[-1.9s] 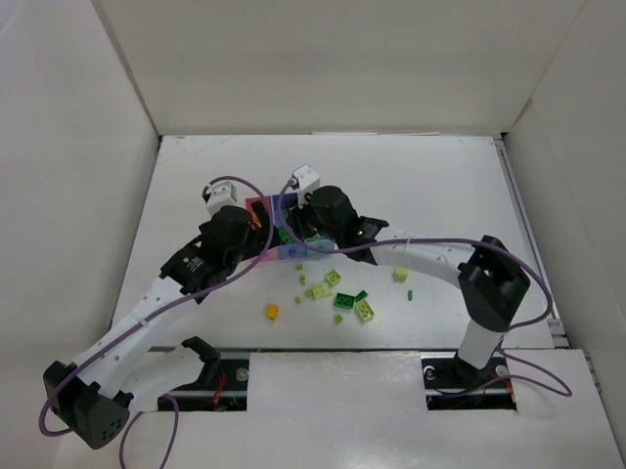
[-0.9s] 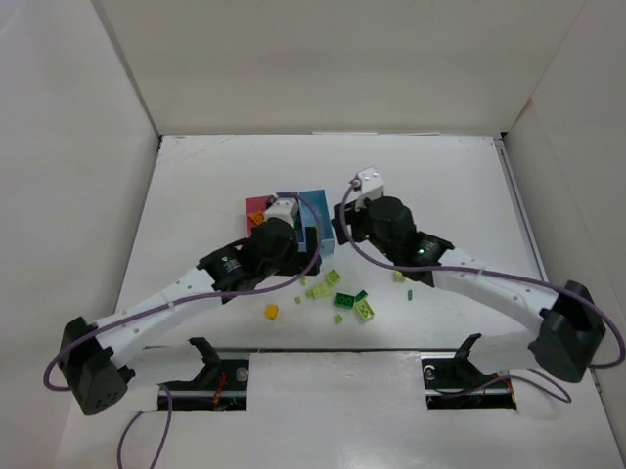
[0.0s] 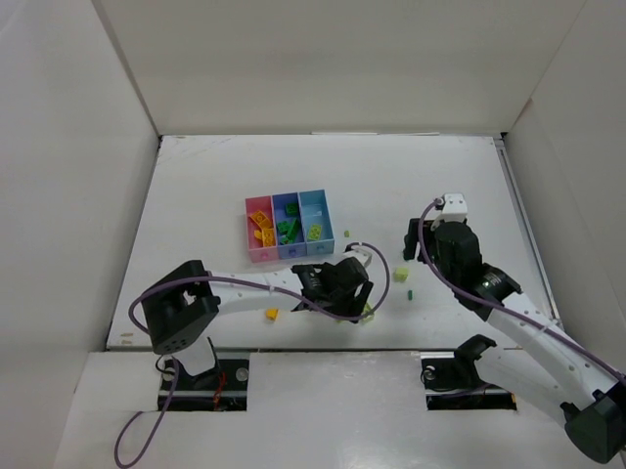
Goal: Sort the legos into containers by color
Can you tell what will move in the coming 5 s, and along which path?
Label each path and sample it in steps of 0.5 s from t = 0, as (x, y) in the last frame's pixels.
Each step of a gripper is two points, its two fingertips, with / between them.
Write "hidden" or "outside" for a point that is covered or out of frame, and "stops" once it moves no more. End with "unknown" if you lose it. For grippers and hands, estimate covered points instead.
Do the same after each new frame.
robot's left gripper: (334, 301)/(357, 313) (336, 299)/(352, 306) (332, 286)/(348, 291) (284, 218)/(300, 216) (277, 224)/(299, 222) (268, 217)/(304, 212) (257, 228)/(292, 221) (256, 230)/(292, 222) (254, 230)/(290, 222) (250, 229)/(286, 219) (242, 238)/(277, 225)
robot's right gripper: (406, 236)/(434, 234) (413, 234)/(442, 234) (414, 237)/(443, 236) (396, 249)/(422, 243) (384, 259)/(410, 251) (362, 279)/(384, 266) (354, 296)/(373, 284) (353, 296)/(365, 288) (357, 293)/(367, 287) (335, 254)/(345, 248) (291, 216)/(300, 208)

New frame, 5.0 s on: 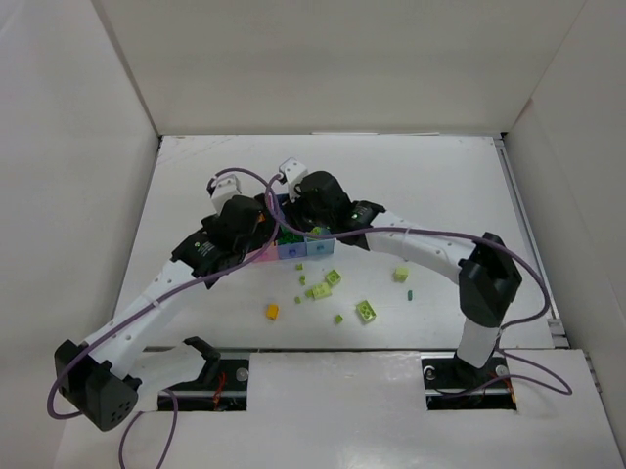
dark green wedge brick: hidden hidden (407, 254) (407, 254) (407, 254) (407, 254) hidden hidden (292, 221) stops
robot's right gripper: (286, 218)/(296, 209) (285, 223)/(305, 205) (391, 234)/(415, 232) (402, 249)/(421, 248) (403, 251)/(416, 251) (403, 249)/(409, 249) (372, 226)/(377, 225) (283, 217)/(287, 214) (297, 222)/(312, 212) (384, 281)/(401, 279) (407, 293)/(420, 294)

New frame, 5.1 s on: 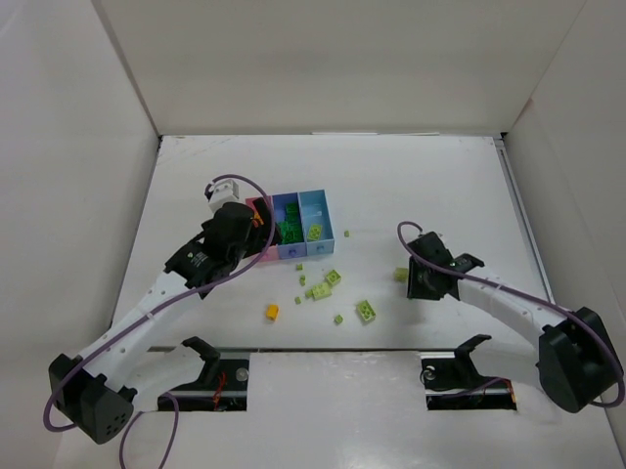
tiny dark green piece: (410, 294) hidden hidden hidden hidden (416, 271) (416, 270) (416, 270) (413, 266) (409, 261) hidden
robot's right gripper: (410, 294)/(419, 295) (409, 292)/(414, 292) (408, 289)/(418, 289) (408, 285)/(416, 285) (412, 262)/(418, 262) (415, 270)/(422, 270) (411, 267)/(418, 266) (415, 265)/(417, 265) (415, 264)/(417, 264) (389, 222)/(390, 222) (295, 209)/(296, 208)

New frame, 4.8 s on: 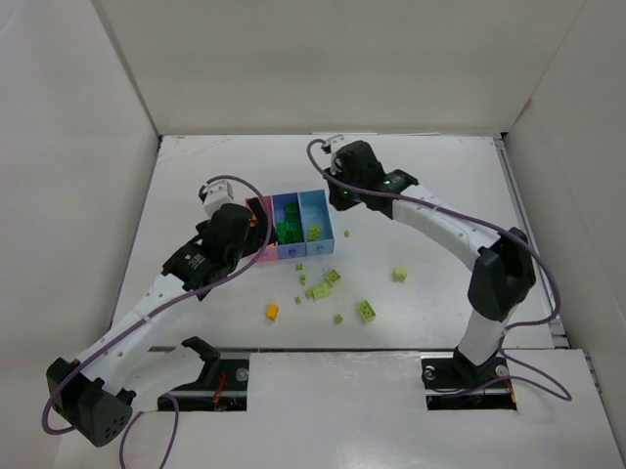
lime cube brick: (400, 275) (400, 275) (400, 275) (400, 275) (400, 275) (400, 275) (398, 274) (373, 249) (320, 225) (314, 229) (314, 230)
robot's left gripper: (238, 241)/(272, 226) (232, 245)/(266, 229) (231, 245)/(265, 229) (235, 244)/(269, 228) (249, 256)/(283, 245) (251, 270)/(283, 257) (250, 271)/(283, 258) (249, 272)/(282, 258) (255, 272)/(287, 260) (284, 283)/(318, 286) (314, 274)/(346, 288)
robot's right gripper: (330, 200)/(332, 200) (279, 219)/(290, 211) (309, 222)/(324, 212) (403, 259)/(422, 255) (396, 253)/(417, 250) (388, 260)/(411, 257) (390, 269)/(400, 268) (367, 246)/(377, 243) (310, 216)/(324, 209) (314, 212)/(335, 201) (387, 225)/(411, 219)

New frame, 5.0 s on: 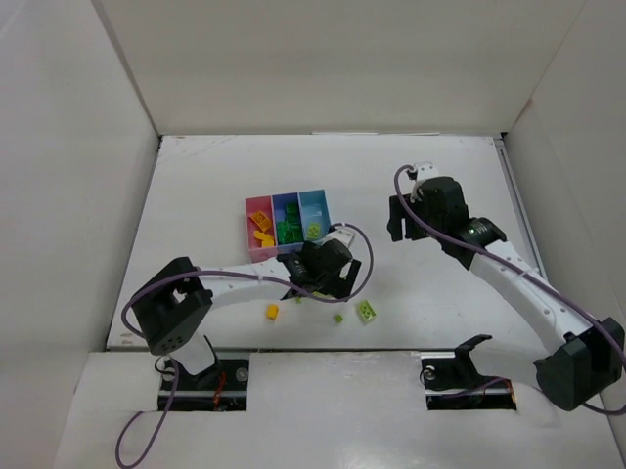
long lime brick: (366, 311) (366, 311) (366, 311) (366, 311) (366, 311) (366, 311) (369, 309) hidden (317, 228) (322, 232) (322, 232)
robot's left gripper: (315, 275)/(346, 288) (320, 273)/(345, 284) (331, 274)/(341, 279) (332, 221)/(343, 223) (306, 218)/(328, 221) (293, 215)/(329, 217) (269, 252)/(304, 250) (267, 268)/(302, 264) (270, 277)/(303, 272) (288, 286)/(321, 289) (307, 285)/(333, 296)
robot's right gripper: (389, 225)/(414, 220) (403, 228)/(428, 225) (410, 232)/(435, 229) (418, 243)/(443, 241) (403, 261)/(427, 255) (361, 303)/(381, 289) (360, 309)/(370, 302) (342, 265)/(352, 259) (306, 216)/(316, 210) (307, 220)/(328, 205) (354, 232)/(377, 220)

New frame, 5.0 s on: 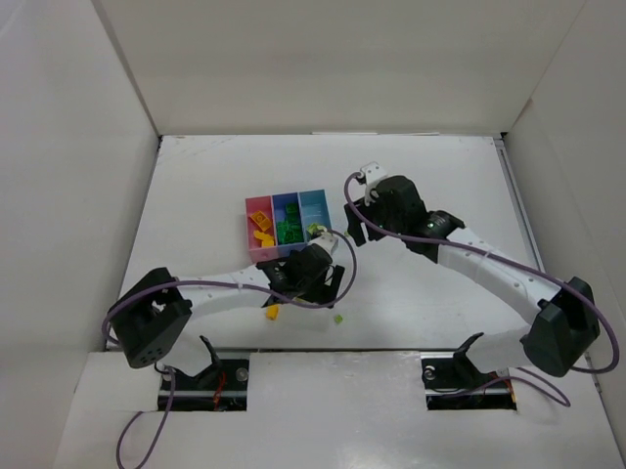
robot's left gripper: (306, 285)/(333, 296) (318, 282)/(335, 290) (315, 286)/(336, 297) (321, 291)/(331, 297) (325, 244)/(336, 246) (316, 210)/(330, 212) (304, 206)/(331, 208) (276, 240)/(311, 235) (264, 274)/(297, 264) (263, 277)/(296, 266) (265, 283)/(299, 274)
robot's right gripper: (349, 230)/(372, 217) (373, 233)/(398, 223) (375, 237)/(399, 228) (378, 241)/(402, 232) (383, 238)/(408, 230) (387, 239)/(413, 232) (373, 270)/(396, 255) (338, 318)/(353, 298) (336, 324)/(348, 309) (337, 319)/(341, 314) (322, 284)/(326, 280)

